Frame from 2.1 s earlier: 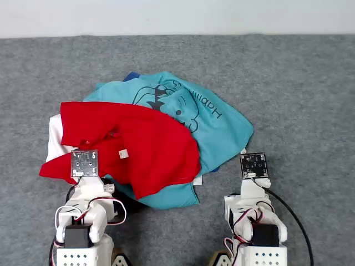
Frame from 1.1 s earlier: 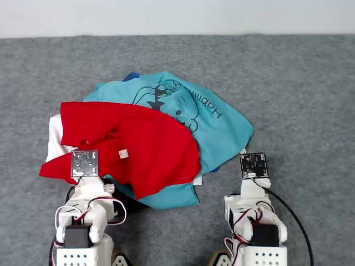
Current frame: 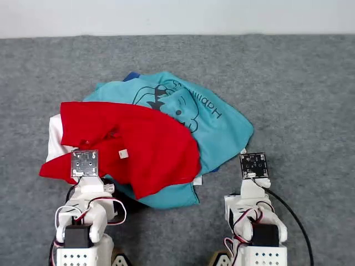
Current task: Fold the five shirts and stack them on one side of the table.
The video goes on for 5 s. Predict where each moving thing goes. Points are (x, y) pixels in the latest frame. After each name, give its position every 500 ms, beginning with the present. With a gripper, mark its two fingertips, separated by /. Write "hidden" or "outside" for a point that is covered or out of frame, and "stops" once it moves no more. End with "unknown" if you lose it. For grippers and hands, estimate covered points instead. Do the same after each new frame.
left gripper: (99, 181)/(105, 180) (99, 181)/(105, 180) (99, 181)/(105, 180) (99, 181)/(105, 180) (99, 181)/(105, 180) (99, 181)/(105, 181) (99, 182)/(106, 182) (100, 181)/(106, 183) (99, 177)/(105, 180) (119, 144)/(132, 155) (136, 144)/(155, 168)

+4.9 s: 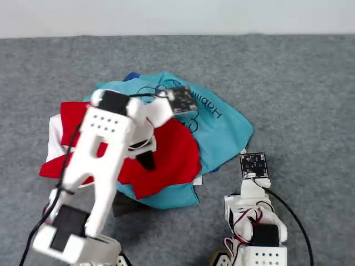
red shirt: (129, 145) (127, 144) (110, 137) (68, 119) (26, 127) (10, 139) (13, 141) stops
teal printed shirt: (163, 136) (163, 136) (159, 135) (159, 135) (159, 135) (159, 135) (159, 135) (159, 135) (159, 134) (160, 134) (152, 126)
white shirt: (111, 149) (111, 149) (111, 149) (111, 149) (111, 149) (111, 149) (111, 149) (111, 149) (111, 149) (111, 149) (104, 144)
dark olive shirt: (144, 169) (144, 169) (144, 169) (144, 169) (144, 169) (144, 169) (144, 169) (144, 169) (144, 169) (145, 166) (148, 154)
left gripper: (132, 143)/(152, 169) (151, 147)/(165, 165) (139, 123)/(144, 128) (58, 97)/(63, 100) (14, 105)/(19, 108) outside (19, 114)/(36, 125) (80, 118)/(98, 137) (146, 125)/(163, 150) (168, 142)/(178, 156) (164, 133)/(170, 139)

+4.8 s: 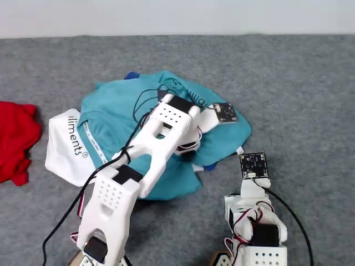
teal printed shirt: (160, 133) (140, 115) (81, 78) (19, 87) (12, 101) (18, 110) (18, 110) (19, 112) (19, 106) (22, 101) (30, 118)
blue shirt: (165, 122) hidden hidden hidden hidden (19, 103) (19, 103) (21, 103) (27, 102) (34, 101) (37, 105)
white shirt: (111, 149) (95, 138) (60, 131) (40, 140) (38, 142) (40, 141) (40, 141) (40, 141) (40, 139) (40, 136) (42, 136)
dark olive shirt: (146, 165) (151, 137) (104, 95) (40, 99) (31, 114) (36, 125) (36, 125) (37, 125) (40, 126) (45, 127) (49, 123)
left gripper: (182, 152)/(187, 160) (138, 103)/(144, 108) (60, 70)/(66, 74) outside outside (1, 127)/(3, 134) (5, 133)/(15, 145) (10, 136)/(21, 146) (8, 124)/(14, 129) (2, 107)/(10, 113) (10, 114)/(23, 122)

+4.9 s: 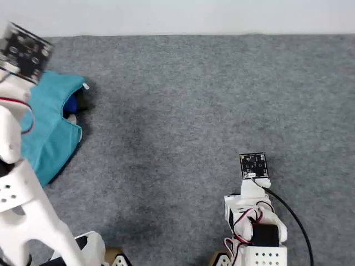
teal printed shirt: (30, 118) (30, 118) (30, 118) (30, 118) (29, 102) (29, 108) (29, 108) (30, 93) (53, 101) (115, 133) (158, 165)
blue shirt: (37, 105) (37, 105) (37, 105) (37, 105) (36, 104) (36, 104) (36, 104) (41, 103) hidden (45, 111) (45, 111)
white shirt: (42, 136) (42, 136) (42, 136) (42, 136) (43, 132) (43, 132) (43, 132) (50, 130) (69, 128) (69, 140) (68, 148)
dark olive shirt: (49, 123) (49, 123) (49, 123) (49, 123) (49, 123) (49, 123) (49, 123) (54, 123) hidden (75, 125) (75, 125)
left gripper: (8, 105)/(21, 114) (16, 147)/(32, 157) (22, 167)/(38, 180) (27, 172)/(40, 188) (12, 154)/(27, 172) (19, 160)/(32, 176) (22, 158)/(40, 167) (1, 102)/(11, 111) (66, 77)/(76, 89) (101, 69)/(108, 90) (135, 77)/(140, 96)

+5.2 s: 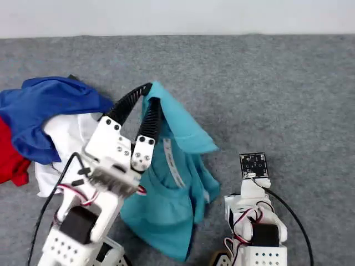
teal printed shirt: (169, 177) (164, 186) (162, 186) (160, 186) stops
left gripper: (151, 84)/(155, 99) (147, 115)/(148, 126) (137, 135)/(141, 144) (127, 155)/(133, 161) (116, 175)/(126, 178) (92, 169)/(100, 170) (70, 168)/(79, 169) (48, 177)/(56, 175) (43, 178)/(51, 177) (26, 189)/(34, 186) (22, 191)/(30, 188)
right gripper: (234, 195)/(240, 194) (234, 195)/(240, 194) (234, 195)/(240, 194) (234, 195)/(240, 194) (234, 195)/(240, 194) (234, 195)/(240, 194) (234, 179)/(241, 179) (238, 174)/(245, 174) (225, 190)/(232, 187) (196, 165)/(203, 160) (163, 165)/(173, 152)

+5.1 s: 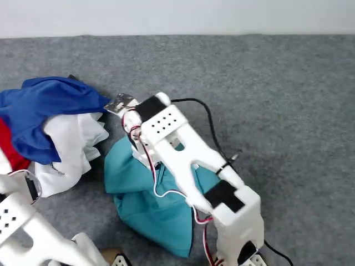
teal printed shirt: (159, 186) (159, 186) (160, 182) (166, 177) (191, 165) (194, 166) (196, 168) (197, 169) (196, 169) (190, 172) (185, 174)
left gripper: (22, 191)/(30, 188) (22, 191)/(30, 188) (24, 190)/(31, 187) (34, 185)/(42, 183) (82, 169)/(90, 170) (101, 177)/(108, 180) (119, 185)/(127, 190) (127, 181)/(135, 186) (122, 171)/(130, 175) (96, 171)/(104, 173) (69, 171)/(77, 171)
right gripper: (156, 166)/(168, 152) (152, 168)/(159, 157) (164, 137)/(170, 131) (188, 109)/(193, 106) (258, 89)/(265, 89) (277, 96)/(286, 97) (296, 103)/(308, 106) (278, 121)/(291, 122) (238, 139)/(252, 136) (218, 126)/(228, 123) (199, 114)/(205, 111)

